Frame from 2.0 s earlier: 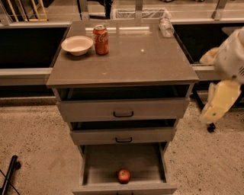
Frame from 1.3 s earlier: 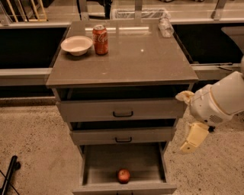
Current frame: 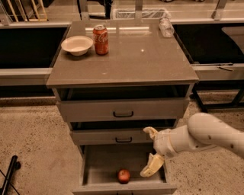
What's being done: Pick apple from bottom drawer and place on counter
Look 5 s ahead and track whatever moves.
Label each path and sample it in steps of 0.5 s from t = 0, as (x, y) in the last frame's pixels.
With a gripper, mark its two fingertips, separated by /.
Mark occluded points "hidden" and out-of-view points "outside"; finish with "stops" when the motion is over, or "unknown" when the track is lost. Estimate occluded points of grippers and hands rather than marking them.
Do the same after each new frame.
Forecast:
white robot gripper with yellow fingers: (144, 130)/(141, 175) (142, 134)/(139, 177) (150, 136)/(143, 175) (159, 140)/(150, 174) (156, 143)/(151, 176) (148, 145)/(147, 178) (137, 148)/(140, 180) (132, 157)/(133, 175) (127, 161)/(128, 174) (124, 160)/(126, 179) (122, 162)/(124, 181)

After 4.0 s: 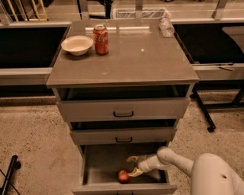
red apple: (124, 176) (122, 175) (122, 175) (122, 174) (122, 173) (126, 169) (131, 168) (131, 161) (122, 141) (114, 122) (106, 106)
white robot gripper with yellow fingers: (127, 161)/(128, 174) (124, 160)/(126, 179) (122, 162)/(124, 181) (120, 164)/(123, 181) (120, 163)/(122, 179) (125, 159)/(127, 176) (129, 157)/(133, 177) (129, 150)/(133, 171) (120, 130)/(124, 151) (111, 111)/(115, 131) (102, 95)/(108, 117)

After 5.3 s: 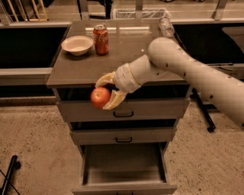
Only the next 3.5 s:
red apple: (101, 97) (106, 74) (123, 62) (135, 55) (135, 56) (135, 56) (136, 55) (136, 55)
white robot gripper with yellow fingers: (96, 86)/(104, 108) (101, 61)/(108, 86) (122, 51)/(121, 72) (136, 47)/(131, 63) (136, 49)/(129, 63) (140, 48)/(129, 63) (149, 41)/(129, 66) (151, 25)/(135, 55)

